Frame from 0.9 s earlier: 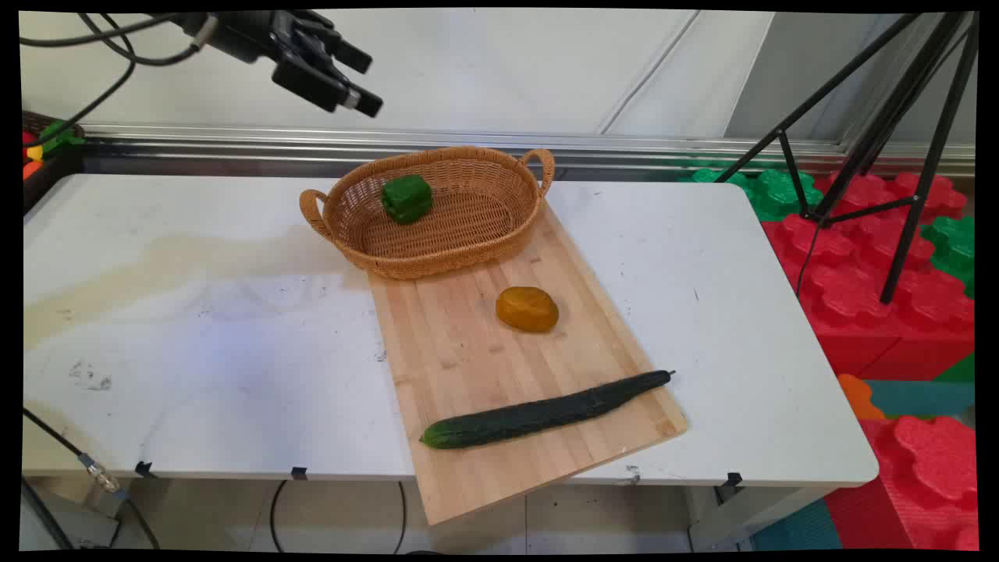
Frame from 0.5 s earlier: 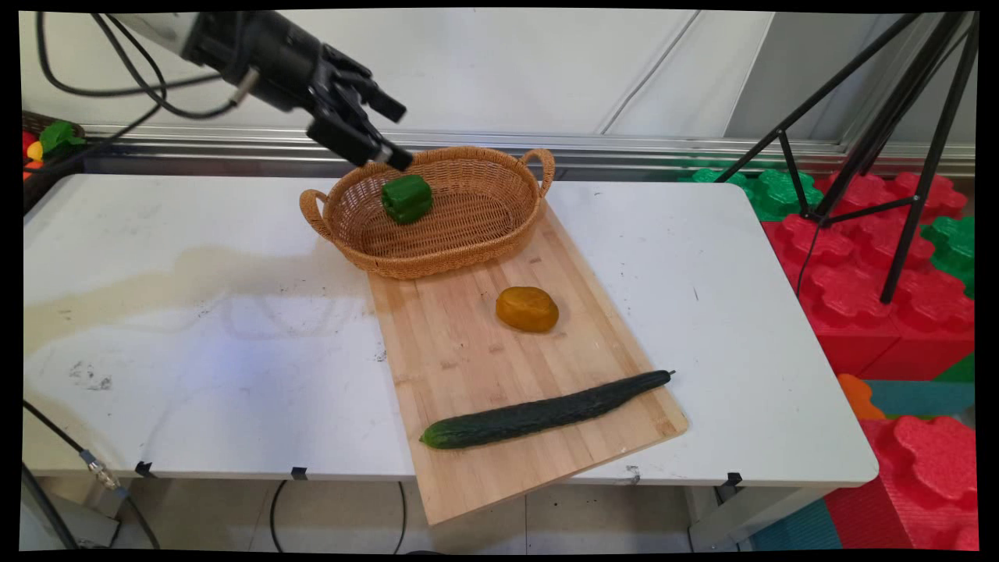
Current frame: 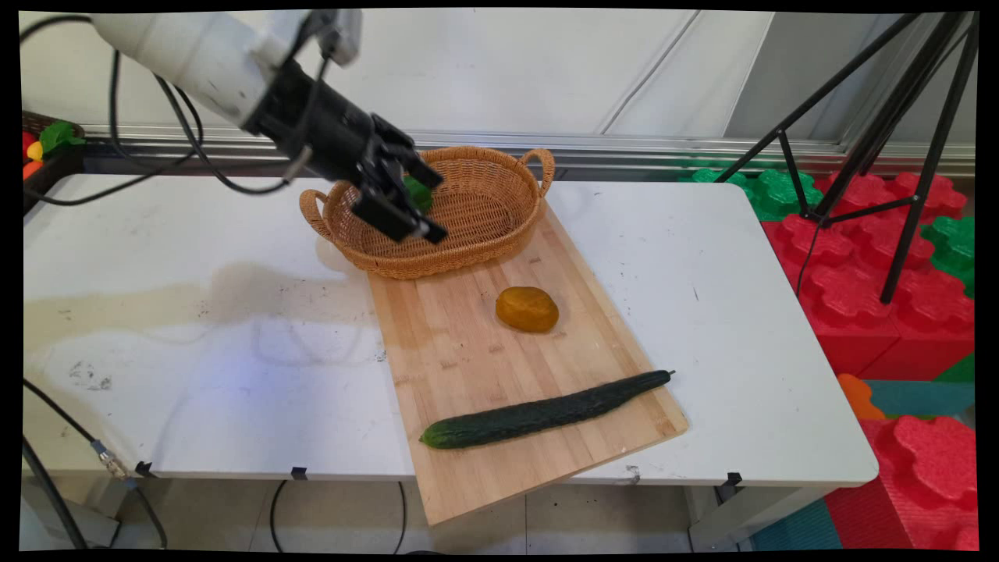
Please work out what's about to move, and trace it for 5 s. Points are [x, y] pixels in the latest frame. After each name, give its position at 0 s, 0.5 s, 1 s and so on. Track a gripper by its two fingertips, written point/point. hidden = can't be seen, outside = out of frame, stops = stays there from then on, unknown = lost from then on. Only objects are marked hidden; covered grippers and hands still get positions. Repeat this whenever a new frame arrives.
long green cucumber: [545, 414] [545, 414] [545, 414] [545, 414] [545, 414] [545, 414] [544, 412] [541, 406] [538, 387] [536, 353] [521, 299]
black robot gripper: [442, 236]/[437, 181] [468, 299]/[466, 241] [491, 355]/[488, 296] [505, 402]/[505, 340] [507, 432]/[509, 369] [509, 446]/[509, 383] [511, 440]/[512, 395] [512, 425]/[510, 396] [510, 410]/[507, 380] [505, 378]/[502, 348] [484, 328]/[480, 297]

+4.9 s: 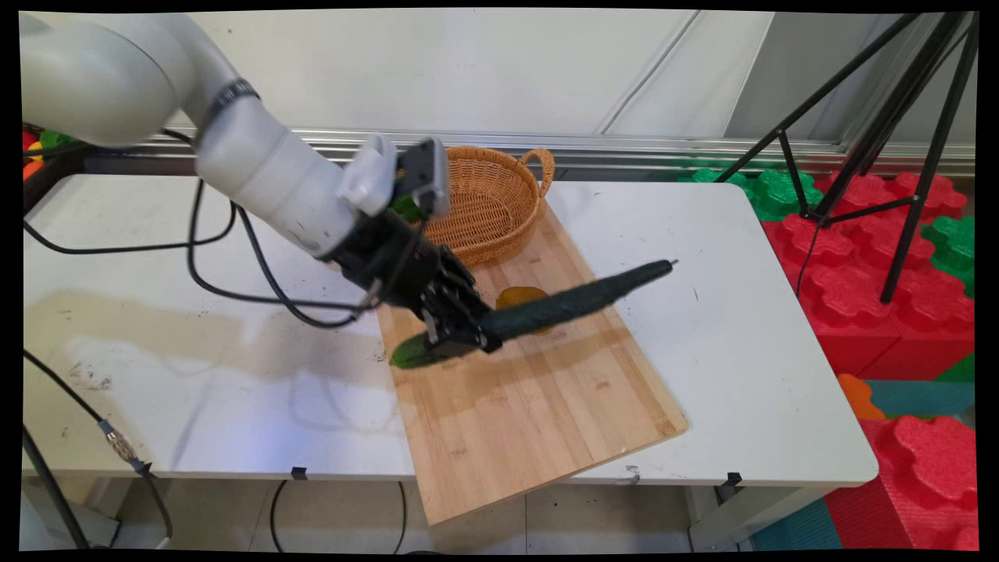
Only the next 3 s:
long green cucumber: [531, 317] [494, 251] [457, 196] [428, 162] [426, 165] [431, 179] [440, 205]
black robot gripper: [493, 345]/[490, 314] [457, 282]/[452, 252] [419, 227]/[416, 197] [394, 189]/[391, 161] [396, 187]/[393, 162] [401, 195]/[402, 171] [401, 217]/[412, 186]

